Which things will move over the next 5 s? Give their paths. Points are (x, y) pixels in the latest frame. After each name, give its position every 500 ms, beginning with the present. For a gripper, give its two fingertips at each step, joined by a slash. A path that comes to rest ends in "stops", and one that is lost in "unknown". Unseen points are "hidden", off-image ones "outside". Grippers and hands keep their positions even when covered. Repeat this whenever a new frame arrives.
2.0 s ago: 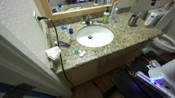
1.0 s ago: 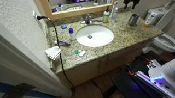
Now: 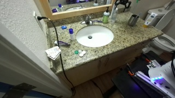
clear plastic bottle: (114, 16) (114, 16) (114, 16) (115, 15) (115, 15) (117, 14) (122, 10) (129, 7) (124, 10) (109, 14) (102, 19)
gripper: (123, 12)/(115, 10) (122, 13)/(114, 10) (120, 13)/(113, 10) (120, 14)/(113, 11) (119, 15)/(113, 13) (118, 15)/(114, 13) (127, 7)/(122, 5) (137, 1)/(131, 1) (128, 4)/(123, 4) (116, 8)/(111, 8) (107, 12)/(103, 14)

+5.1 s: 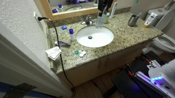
clear plastic bottle: (101, 19) (94, 26) (88, 34) (80, 38) (78, 38) (74, 38) (68, 40) (65, 45) (66, 50) (69, 51) (69, 50)
gripper: (104, 14)/(100, 16) (99, 17)/(95, 20) (88, 30)/(86, 35) (82, 31)/(80, 36) (81, 33)/(80, 39) (72, 32)/(72, 38) (69, 34)/(69, 40) (66, 39)/(65, 45) (66, 46)/(66, 51) (69, 46)/(70, 52) (69, 45)/(69, 51)

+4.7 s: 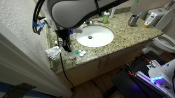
clear plastic bottle: (70, 50) (68, 51) (67, 50) (66, 50) (66, 50) (66, 50) (65, 49) (65, 48) (66, 48) (66, 46) (67, 45)
gripper: (70, 45)/(70, 51) (67, 45)/(67, 51) (66, 45)/(65, 51) (66, 44)/(65, 50) (66, 45)/(65, 51) (67, 45)/(65, 51) (66, 44)/(64, 51) (66, 43)/(64, 49) (66, 43)/(64, 49) (65, 41)/(63, 47) (68, 39)/(66, 46)

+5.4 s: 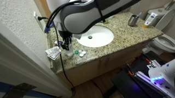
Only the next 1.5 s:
gripper: (70, 43)/(68, 49) (68, 43)/(65, 49) (68, 43)/(65, 52) (69, 39)/(64, 49)

